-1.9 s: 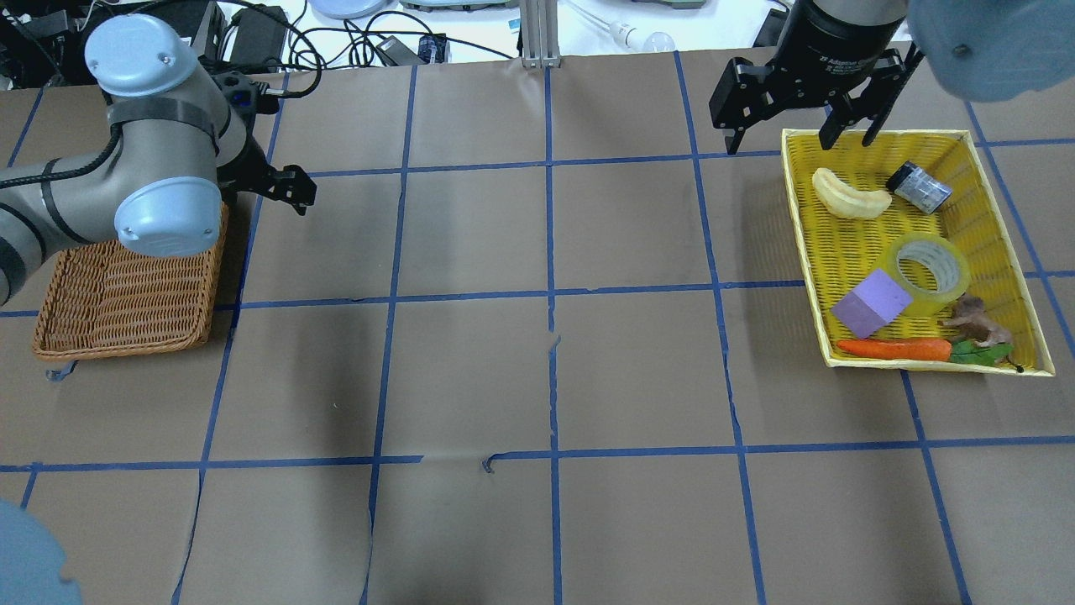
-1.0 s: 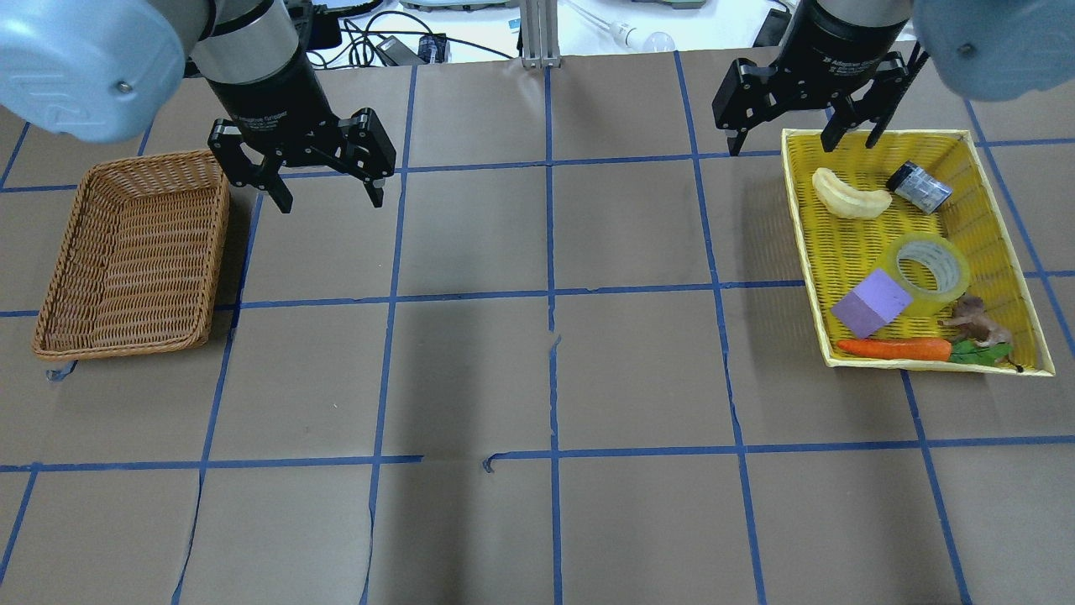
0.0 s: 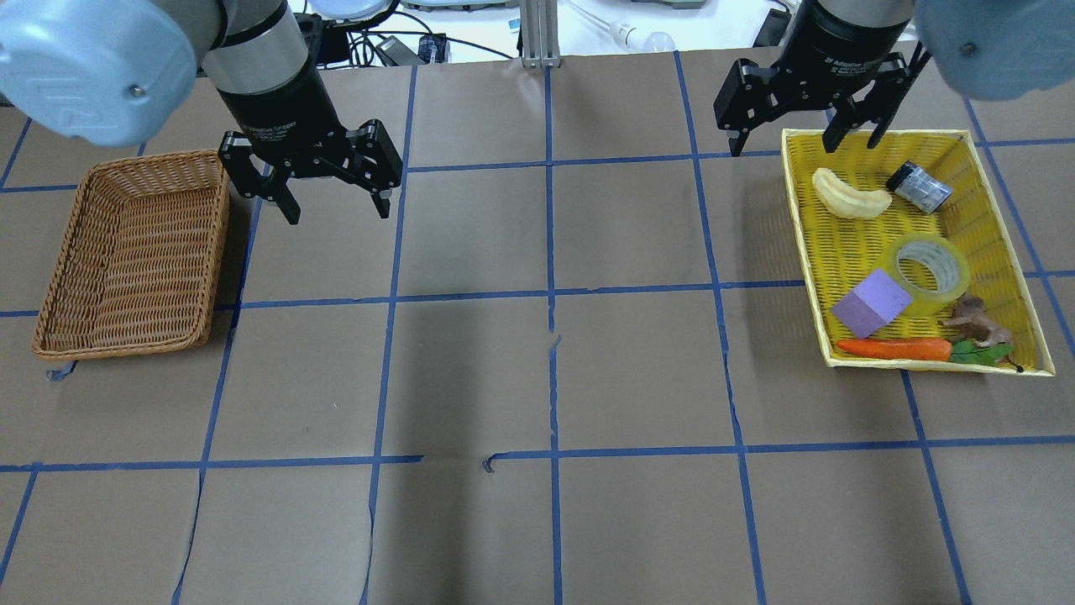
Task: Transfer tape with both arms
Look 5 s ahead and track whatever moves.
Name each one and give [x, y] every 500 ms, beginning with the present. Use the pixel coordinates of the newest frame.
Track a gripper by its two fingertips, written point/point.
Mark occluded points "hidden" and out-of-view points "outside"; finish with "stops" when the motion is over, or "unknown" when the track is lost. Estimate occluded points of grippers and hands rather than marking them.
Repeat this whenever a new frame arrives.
yellow tape roll: [927, 272] [927, 272] [927, 272] [927, 272] [927, 272] [927, 272] [926, 277] [932, 251] [888, 188] [746, 161] [604, 179]
robot's right gripper: [737, 149]/[823, 146] [738, 149]/[824, 146] [757, 140]/[843, 138] [875, 159]/[951, 148] [944, 203]/[992, 176] [926, 249]/[964, 219] [928, 271]/[945, 257] [948, 238]/[958, 231] [917, 161]/[927, 154] [754, 152]/[767, 146] [623, 176]/[636, 174]

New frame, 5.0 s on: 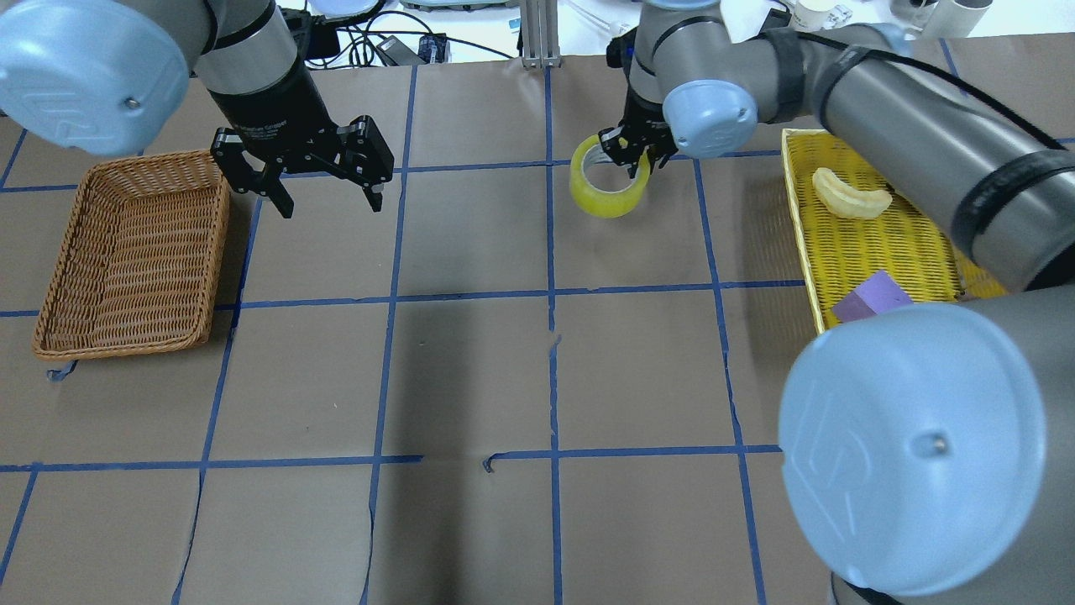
yellow tape roll: [608, 176] [564, 200] [544, 210] [545, 210] [546, 210] [546, 210] [546, 210] [544, 211] [541, 211] [531, 210] [456, 191]
robot's left gripper: [294, 212]/[375, 205] [282, 215]/[362, 209] [282, 225]/[361, 220] [283, 222]/[362, 216] [330, 175]/[405, 169] [433, 164]/[500, 161] [472, 174]/[531, 171] [481, 199]/[536, 196] [489, 206]/[536, 205] [505, 211]/[517, 211] [425, 194]/[439, 194]
robot's right gripper: [632, 172]/[645, 170] [579, 199]/[592, 198] [567, 208]/[585, 207] [554, 184]/[608, 180] [624, 148]/[693, 141] [723, 183]/[807, 177] [735, 193]/[821, 187] [736, 173]/[824, 167] stops

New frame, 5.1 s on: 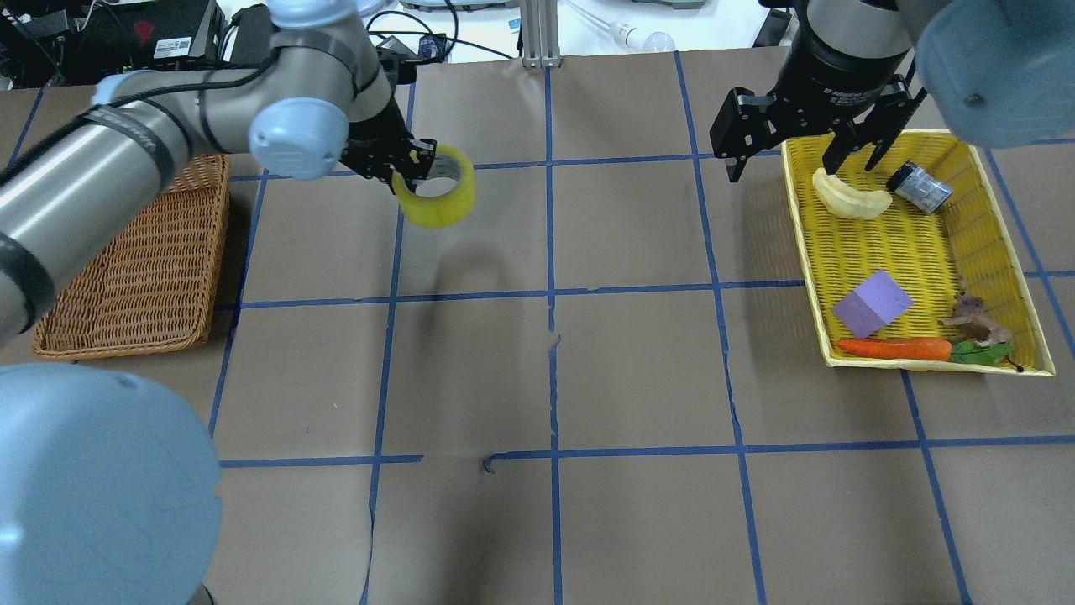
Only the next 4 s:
yellow tape roll: [433, 185] [258, 191] [159, 242] [150, 267] [151, 275] stops
robot's left gripper: [400, 189]/[414, 189] [228, 187]/[242, 188] [128, 241]/[141, 243] [122, 262]/[134, 266] [113, 253]/[135, 260] [126, 212]/[181, 223] [203, 208]/[264, 206] [263, 203]/[336, 196] [294, 206]/[373, 202]

